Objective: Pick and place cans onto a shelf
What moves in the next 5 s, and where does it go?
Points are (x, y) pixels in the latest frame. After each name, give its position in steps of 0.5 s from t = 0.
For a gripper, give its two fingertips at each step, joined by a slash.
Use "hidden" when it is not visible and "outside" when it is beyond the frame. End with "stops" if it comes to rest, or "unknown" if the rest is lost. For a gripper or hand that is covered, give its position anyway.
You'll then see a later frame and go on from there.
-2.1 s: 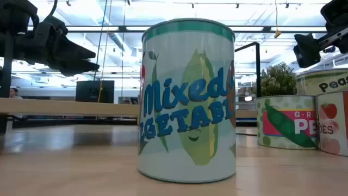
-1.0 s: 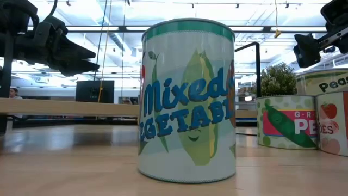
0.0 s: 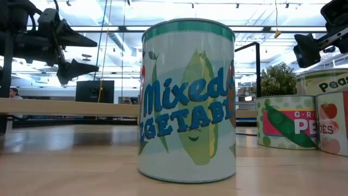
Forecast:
robot's left gripper: (99, 69)/(98, 46) (100, 66)/(96, 48) (101, 69)/(94, 54) (116, 63)/(114, 50) (127, 81)/(130, 73) (131, 101)/(135, 97) (135, 114)/(139, 115) (143, 116)/(148, 116) (150, 110)/(155, 109) (150, 98)/(155, 96) (166, 72)/(167, 64)

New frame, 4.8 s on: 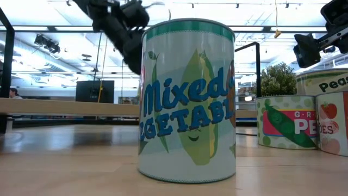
robot's left gripper: (155, 81)/(156, 76) (183, 76)/(189, 67) (205, 82)/(219, 76) (206, 84)/(221, 76) (203, 57)/(214, 48) (177, 59)/(187, 54) (154, 81)/(161, 80) (157, 102)/(164, 102) (162, 112)/(169, 112) (173, 110)/(180, 109) (173, 107)/(180, 107)

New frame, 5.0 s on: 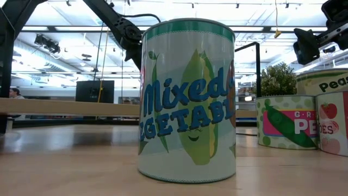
robot's left gripper: (173, 107)/(180, 107) (165, 73)/(169, 67) (175, 73)/(183, 66) (183, 84)/(192, 79) (190, 87)/(198, 83) (190, 87)/(199, 82) (186, 71)/(193, 64) (182, 54)/(187, 43) (189, 42)/(195, 44) (200, 42)/(208, 55) (199, 47)/(206, 61)
robot's right gripper: outside/(295, 31) outside/(295, 31) outside/(295, 31) outside/(294, 29) outside/(294, 26) outside/(294, 24) stops

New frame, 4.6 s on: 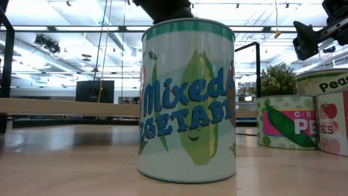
robot's left gripper: (199, 44)/(207, 58) (199, 46)/(206, 61) (200, 42)/(209, 51) (176, 40)/(182, 37) (195, 38)/(205, 22) (215, 20)/outside (190, 21)/outside (174, 27)/outside (173, 28)/outside (172, 37)/(182, 13) (172, 37)/(182, 13)
robot's right gripper: outside/(294, 23) outside/(294, 23) outside/(294, 23) outside/(294, 22) outside/(291, 18) outside/(289, 2) outside/(277, 10) outside/(275, 5) (332, 17)/(298, 42) (338, 41)/(287, 56) outside/(309, 53)

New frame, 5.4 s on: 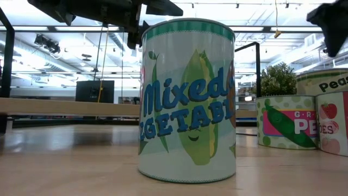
short green peas can with pink label: (288, 122) (288, 122) (288, 122) (288, 122) (286, 122) (280, 122) stops
tall pale peas can: (326, 106) (326, 106) (326, 106) (326, 106) (317, 106) (290, 106) stops
green can: hidden hidden hidden hidden hidden (333, 19) (272, 16) (201, 20) hidden hidden hidden
robot's left gripper: (171, 36)/(182, 13) (171, 39)/(181, 17) (170, 40)/(181, 17) (170, 40)/(181, 18) (170, 41)/(181, 17) (164, 27)/outside (159, 18)/outside (147, 22)/outside (143, 22)/(148, 1) (141, 24)/(142, 4) (140, 27)/(141, 6)
robot's right gripper: outside/(337, 57) outside/(336, 65) outside/(347, 89) outside outside outside/(323, 22) outside (215, 26)/(197, 37) (191, 29)/(174, 39) (192, 71)/(174, 73) (192, 75)/(172, 77)

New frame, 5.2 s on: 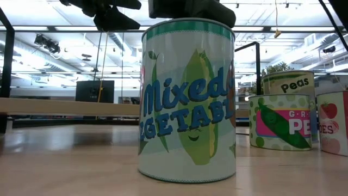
robot's left gripper: (140, 27)/(141, 6) (139, 27)/(141, 7) (138, 32)/(138, 15) (142, 23)/outside (143, 20)/outside (156, 33)/(160, 17) (173, 30)/(179, 20) (175, 35)/(177, 39) (179, 41)/(181, 50) (175, 58)/(174, 78) (171, 61)/(171, 80)
robot's right gripper: (190, 74)/(172, 76) (177, 53)/(168, 58) outside/(190, 8) outside outside/(271, 3) (273, 8)/(253, 14) (262, 6)/(249, 11) (253, 19)/(247, 19) (251, 14)/(246, 14) stops

